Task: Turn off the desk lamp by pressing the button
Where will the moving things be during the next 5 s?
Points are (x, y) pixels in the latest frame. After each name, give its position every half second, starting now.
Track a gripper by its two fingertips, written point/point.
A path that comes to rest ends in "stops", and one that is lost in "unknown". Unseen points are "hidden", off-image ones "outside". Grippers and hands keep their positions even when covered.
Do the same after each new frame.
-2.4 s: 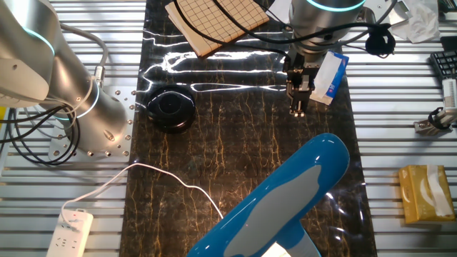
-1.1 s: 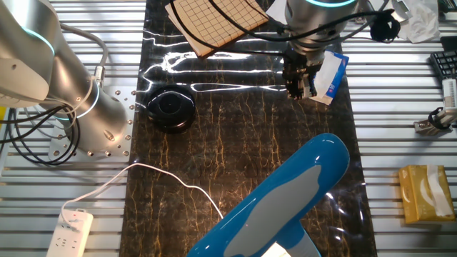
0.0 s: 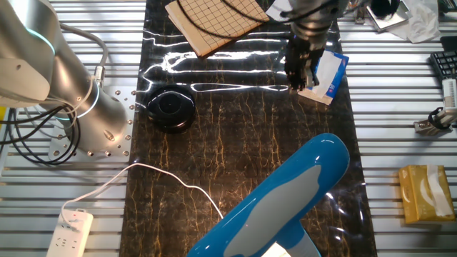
gripper: (293, 90)/(293, 90) (292, 93)/(292, 93) (289, 95)/(289, 95) (285, 107)/(285, 107) (273, 139)/(273, 139) (272, 154)/(272, 154) (266, 152)/(266, 152) stops

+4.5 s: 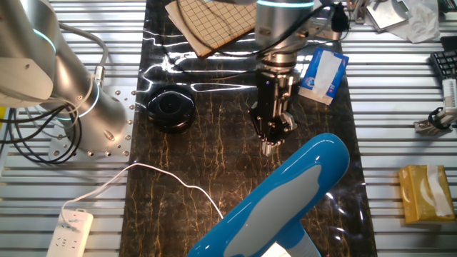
gripper: (268, 153)/(268, 153) (268, 153)/(268, 153) (267, 155)/(267, 155) (265, 167)/(265, 167) (254, 193)/(254, 193) (249, 219)/(249, 219) (259, 227)/(259, 227) (264, 231)/(264, 231) (267, 237)/(267, 237) stops

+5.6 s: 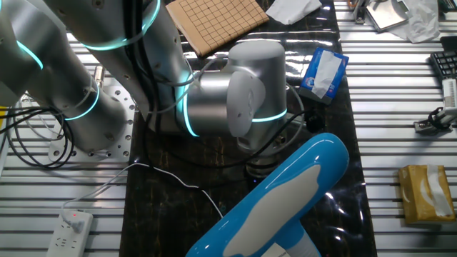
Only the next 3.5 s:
gripper: (267, 240)/(267, 240) (267, 245)/(267, 245) (267, 237)/(267, 237) (270, 213)/(270, 213) (265, 180)/(265, 180) (267, 157)/(267, 157) (269, 147)/(269, 147) (269, 147)/(269, 147)

